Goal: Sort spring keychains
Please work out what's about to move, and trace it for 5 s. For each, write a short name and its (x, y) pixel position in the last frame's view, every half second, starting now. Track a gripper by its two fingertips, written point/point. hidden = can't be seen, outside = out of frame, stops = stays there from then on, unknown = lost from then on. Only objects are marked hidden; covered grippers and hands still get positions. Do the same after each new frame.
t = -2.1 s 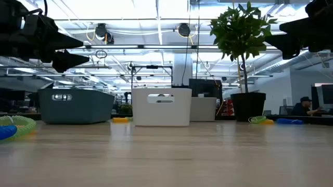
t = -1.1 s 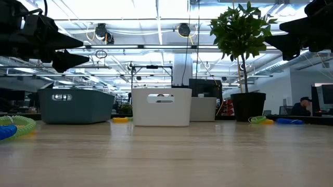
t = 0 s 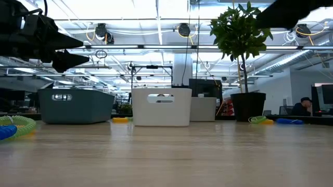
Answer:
robot's right gripper: (256, 14)/(256, 22) (270, 2)/(267, 15) (309, 3)/(296, 17) outside/(307, 15) outside outside outside outside outside outside outside

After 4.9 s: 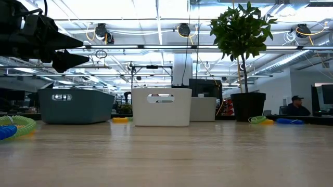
yellow spring keychain: hidden hidden hidden (259, 50) (184, 62) (166, 66) (172, 69) hidden hidden hidden hidden
robot's right gripper: outside outside outside (236, 48)/(236, 48) (176, 67)/(176, 67) (166, 60)/(166, 60) (174, 64)/(174, 64) (173, 83)/(173, 83) (177, 96)/(177, 96) (176, 99)/(176, 98) (169, 93)/(169, 87)

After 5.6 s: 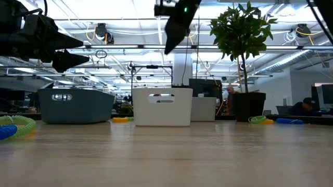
robot's right gripper: (167, 51)/(170, 48) (189, 8)/(189, 14) outside (309, 7)/(294, 18) (314, 54)/(302, 53) (303, 83)/(292, 79) (297, 92)/(288, 89) (284, 96)/(281, 94) (277, 104)/(269, 101) (280, 120)/(271, 116) (277, 126)/(269, 122)

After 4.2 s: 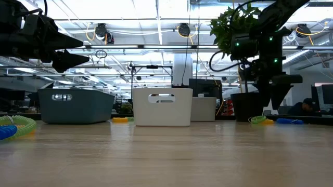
yellow spring keychain: (265, 122) (265, 122) (265, 122) (266, 122) (266, 122) (267, 122) (271, 122) (286, 122) (280, 109) (258, 84) (223, 59)
plant in black pot: (244, 61) (243, 61) (242, 60) (242, 58) (233, 59) (218, 63) (221, 64) (225, 65) stops
robot's right gripper: (277, 108)/(269, 105) (280, 124)/(270, 119) (278, 128)/(271, 125) (288, 131)/(284, 130) (288, 131)/(284, 130) (285, 128)/(284, 128) (291, 128)/(291, 128) (299, 120)/(299, 120) (295, 109)/(295, 109) (269, 78)/(269, 78) (235, 49)/(235, 49)

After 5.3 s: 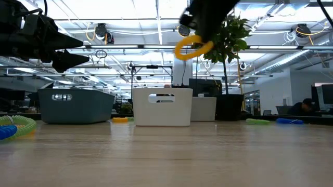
yellow spring keychain: (194, 48) (176, 66) (174, 84) (172, 99) (173, 101) hidden hidden hidden hidden hidden hidden
robot's left gripper: (89, 58)/(82, 43) (89, 58)/(82, 43) (89, 58)/(82, 43) (89, 58)/(82, 43) (89, 58)/(82, 43) (89, 58)/(82, 43) (89, 58)/(82, 43) (89, 58)/(82, 43) (90, 52)/(82, 36) (91, 50)/(84, 35) (106, 49)/(105, 38)
robot's right gripper: (195, 44)/(195, 44) (171, 64)/(171, 64) (173, 80)/(173, 80) (177, 94)/(177, 94) (178, 96)/(178, 95) (175, 95)/(175, 91) (161, 70)/(163, 68) (156, 46)/(158, 46) (177, 11)/(177, 18) (194, 16)/(192, 24) (197, 14)/(193, 21)

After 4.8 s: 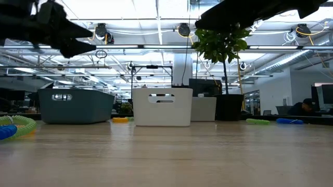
yellow spring keychain: (120, 120) (120, 120) (120, 120) (120, 120) (120, 120) (120, 120) (117, 119) (112, 119) stops
white plastic basket: (162, 107) (162, 107) (162, 107) (162, 107) (162, 107) (162, 107) (162, 107) (160, 107) (155, 107) stops
dark grey-green plastic basket: (76, 106) (76, 106) (76, 106) (76, 106) (76, 106) (76, 106) (75, 106) (70, 106) (68, 106) (68, 106) (65, 106)
robot's left gripper: (97, 47)/(93, 33) (117, 54)/(116, 47) (119, 68)/(117, 65) (121, 95)/(118, 94) (127, 106)/(124, 108) (124, 116)/(122, 118) (116, 118)/(117, 119) (112, 117)/(114, 120) (115, 109)/(120, 109) (114, 116)/(119, 115) (110, 121)/(116, 118)
robot's right gripper: (196, 14)/(193, 22) (198, 14)/(194, 21) outside/(204, 4) outside outside/(224, 3) outside/(226, 1) stops

